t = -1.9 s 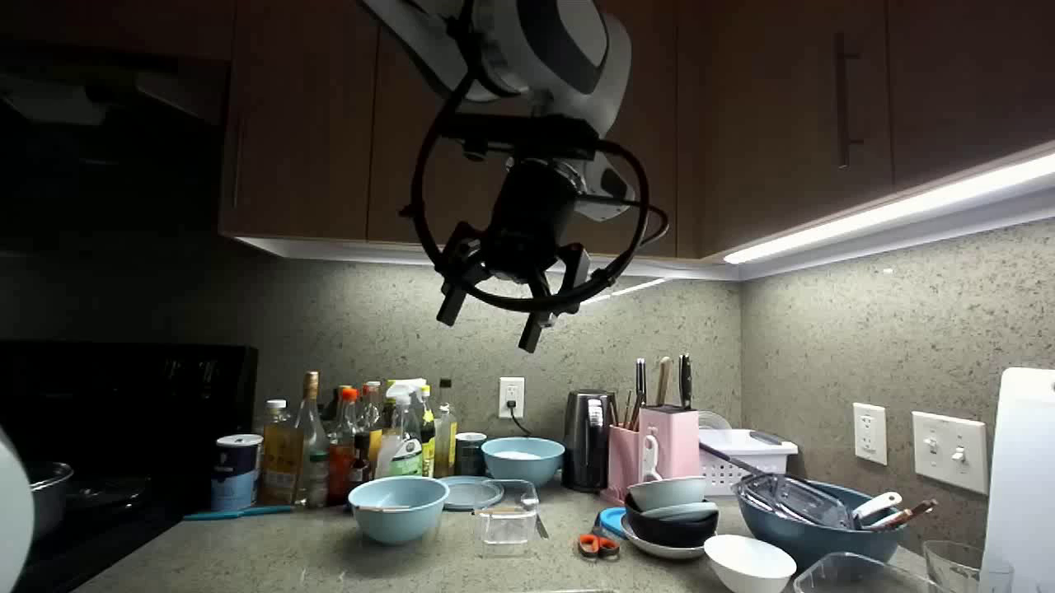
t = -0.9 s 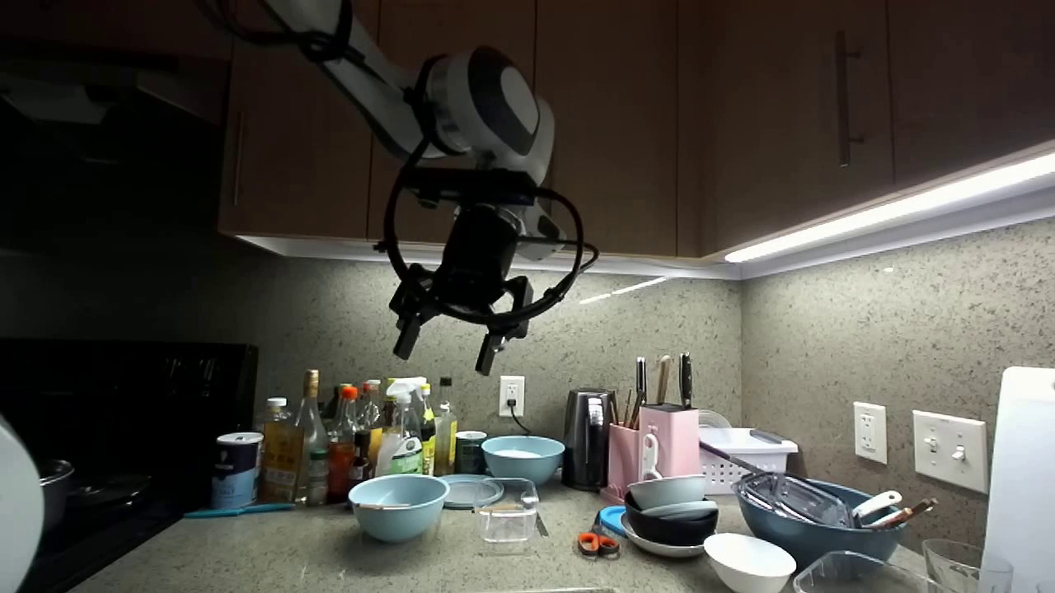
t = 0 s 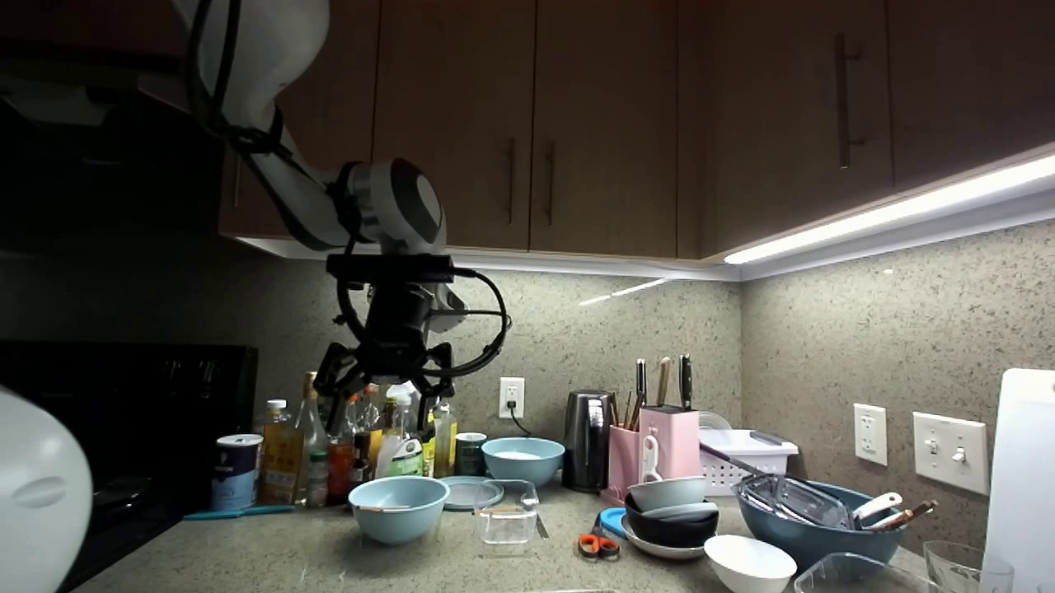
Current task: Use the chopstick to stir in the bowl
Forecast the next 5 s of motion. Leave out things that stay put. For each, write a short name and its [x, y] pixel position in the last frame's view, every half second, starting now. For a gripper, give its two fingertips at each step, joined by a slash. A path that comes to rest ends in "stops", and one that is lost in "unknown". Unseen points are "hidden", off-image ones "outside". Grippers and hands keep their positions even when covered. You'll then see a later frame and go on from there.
gripper: [420, 432]/[338, 434] [407, 443]/[337, 448] [403, 452]/[336, 457] [385, 467]/[324, 468] [384, 494]/[327, 494] [389, 503]/[333, 503] [384, 511]/[353, 510] [371, 503]/[368, 503] [378, 498]/[362, 497] [390, 506]/[347, 501] [387, 518]/[346, 513]

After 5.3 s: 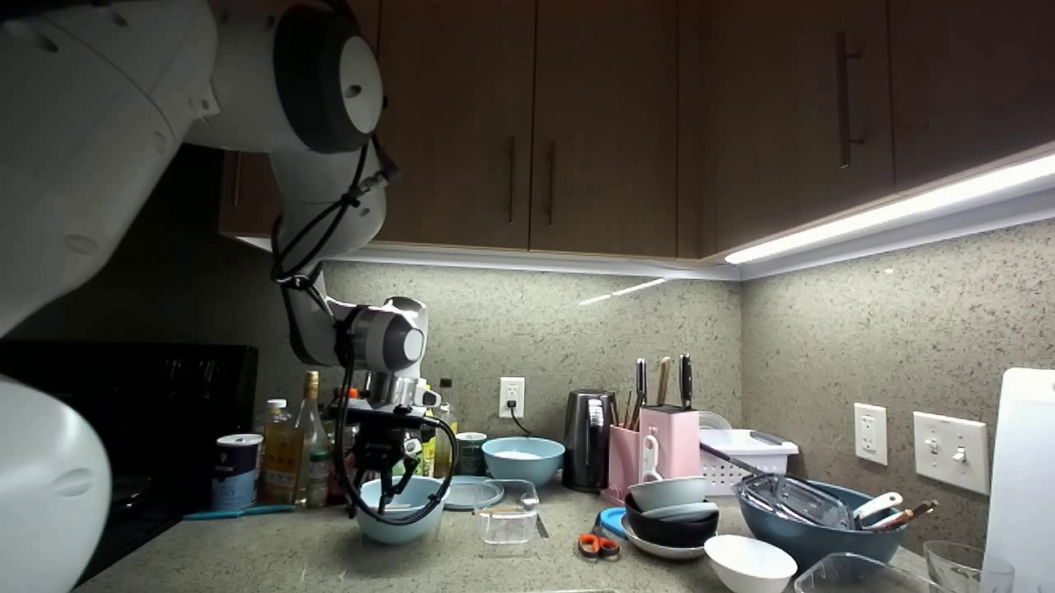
wooden chopstick: [386, 512] [380, 512] [367, 499] [353, 464] [374, 472] [391, 472] [386, 473] [381, 473] [383, 471] [386, 469] [373, 477]
gripper: [379, 520]/[353, 517] [368, 520]/[363, 520] [344, 494]/[339, 495] [337, 460]/[331, 461] [361, 470]/[356, 471] [378, 479]/[373, 480] [396, 466]/[392, 467] [356, 490]/[352, 491] [358, 474]/[353, 476] [374, 458]/[370, 460] [364, 473]/[360, 474]

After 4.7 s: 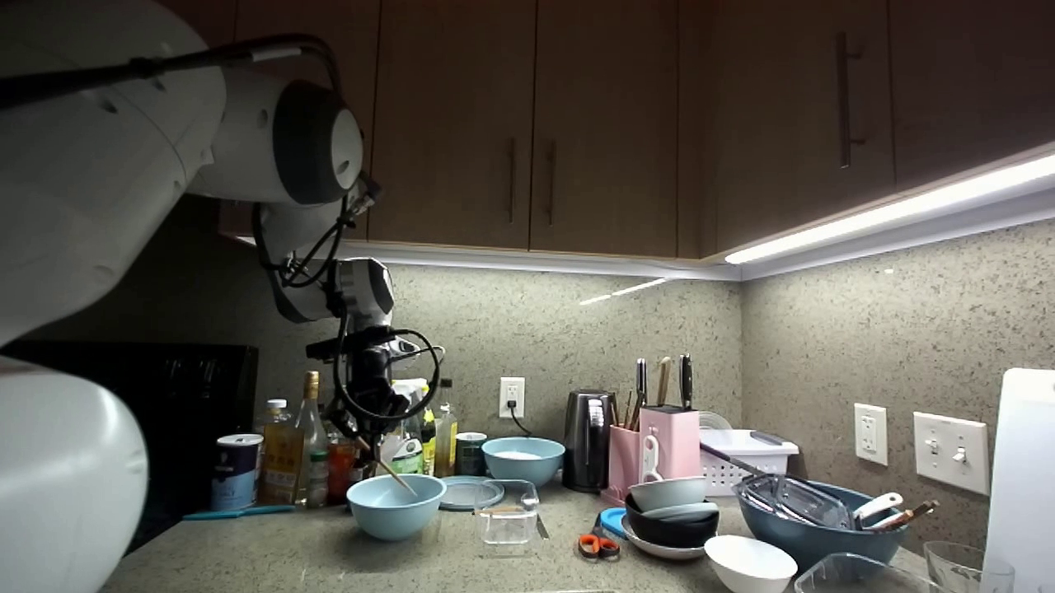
wooden chopstick: [387, 468] [366, 481] [347, 482] [374, 474] [372, 468] [367, 464] [337, 476] [354, 466] [366, 468] [378, 469] [345, 479]
gripper: [375, 461]/[371, 463] [356, 477]/[351, 478] [336, 481]/[332, 483] [370, 471]/[365, 473] [406, 460]/[402, 462] [354, 457]/[350, 458] [306, 456]/[301, 457] [343, 463]/[339, 463] [375, 456]/[371, 457] [370, 457]/[366, 458] [329, 468]/[324, 469]

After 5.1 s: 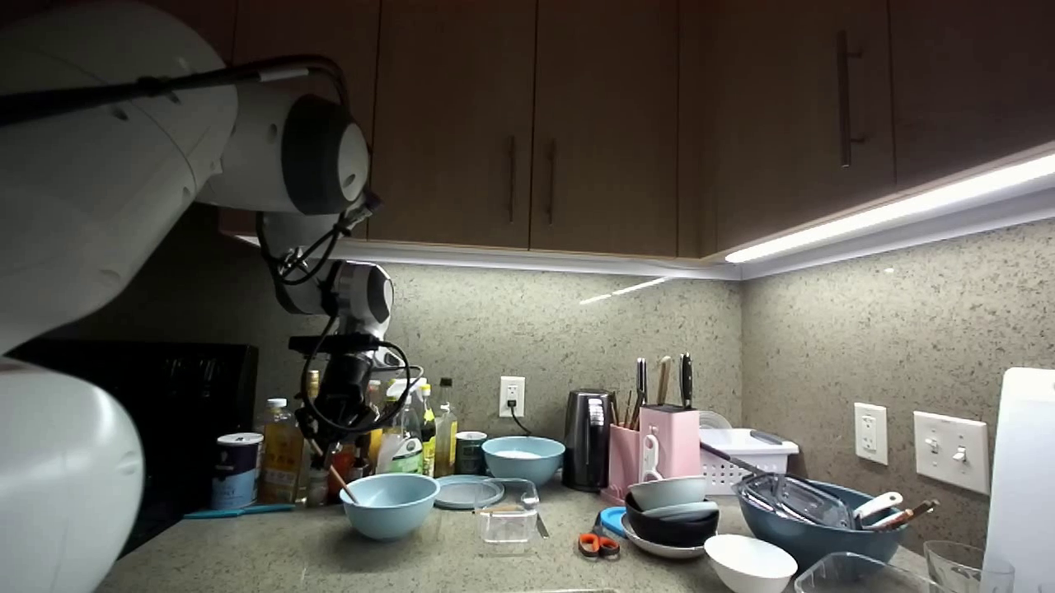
wooden chopstick: [340, 481] [346, 481] [375, 473] [376, 477] [353, 486] [327, 494] stops
light blue bowl: [389, 506] [389, 506] [388, 506] [387, 506] [385, 506] [380, 507] [381, 510] [378, 509] [374, 509] [369, 511] [363, 513]
gripper: [323, 470]/[318, 470] [329, 475]/[325, 475] [363, 468]/[359, 469] [374, 467]/[370, 468] [324, 483]/[320, 482] [307, 488]/[303, 487] [334, 472]/[330, 471] [339, 473]/[335, 472] [288, 455]/[285, 453] [302, 430]/[298, 429] [313, 446]/[309, 444]

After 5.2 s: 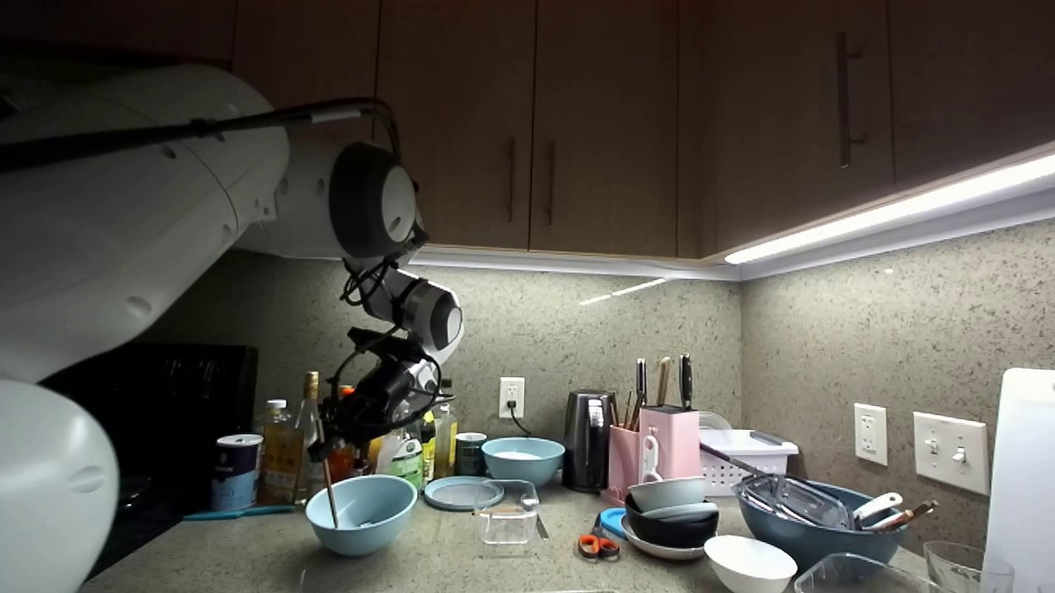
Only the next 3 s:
light blue bowl: [361, 514] [352, 512] [343, 510] [336, 509] stops
gripper: [316, 457]/[312, 456] [331, 478]/[327, 477] [334, 480]/[329, 479] [323, 482]/[318, 483] [326, 469]/[310, 472] [344, 455]/[301, 461] [351, 448]/[296, 456]

